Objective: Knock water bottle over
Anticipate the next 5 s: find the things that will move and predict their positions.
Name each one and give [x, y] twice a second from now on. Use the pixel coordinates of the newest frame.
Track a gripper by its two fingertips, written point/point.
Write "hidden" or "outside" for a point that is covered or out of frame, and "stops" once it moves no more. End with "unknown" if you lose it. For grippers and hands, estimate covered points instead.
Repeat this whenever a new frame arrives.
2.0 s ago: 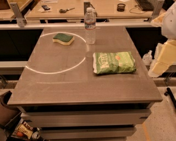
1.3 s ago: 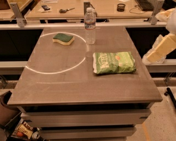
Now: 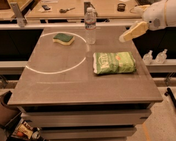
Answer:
robot gripper: [120, 40]/[135, 9] [116, 37]/[131, 11] [112, 35]/[128, 13] [110, 34]/[126, 13] [106, 33]/[122, 12] [101, 31]/[115, 13] [97, 31]/[110, 13] [93, 31]/[106, 14] [90, 32]/[102, 15] [87, 32]/[98, 17] [86, 28]/[92, 20]

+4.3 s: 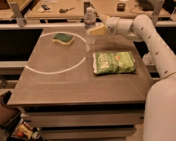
clear plastic water bottle: [90, 26] [90, 26] [90, 26] [89, 26] [89, 26] [90, 25] [93, 24] [97, 25] [99, 26] [97, 31] [93, 35]
robot gripper: [88, 33]/[100, 16] [86, 29]/[94, 19] [86, 27]/[91, 20] [85, 27]/[91, 20] [85, 26]/[90, 20] [86, 25]/[91, 19] [89, 25]/[93, 18] [92, 26]/[95, 20] [94, 27]/[97, 21] [91, 32]/[94, 26] [88, 37]/[91, 32]

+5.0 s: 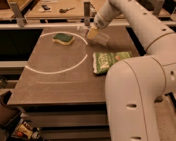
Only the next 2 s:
clear plastic water bottle: [93, 35] [90, 37] [89, 38] stops
robot gripper: [88, 37]/[91, 32] [85, 41]/[88, 35] [84, 42]/[87, 36] [83, 42]/[86, 35] [82, 44]/[86, 34]

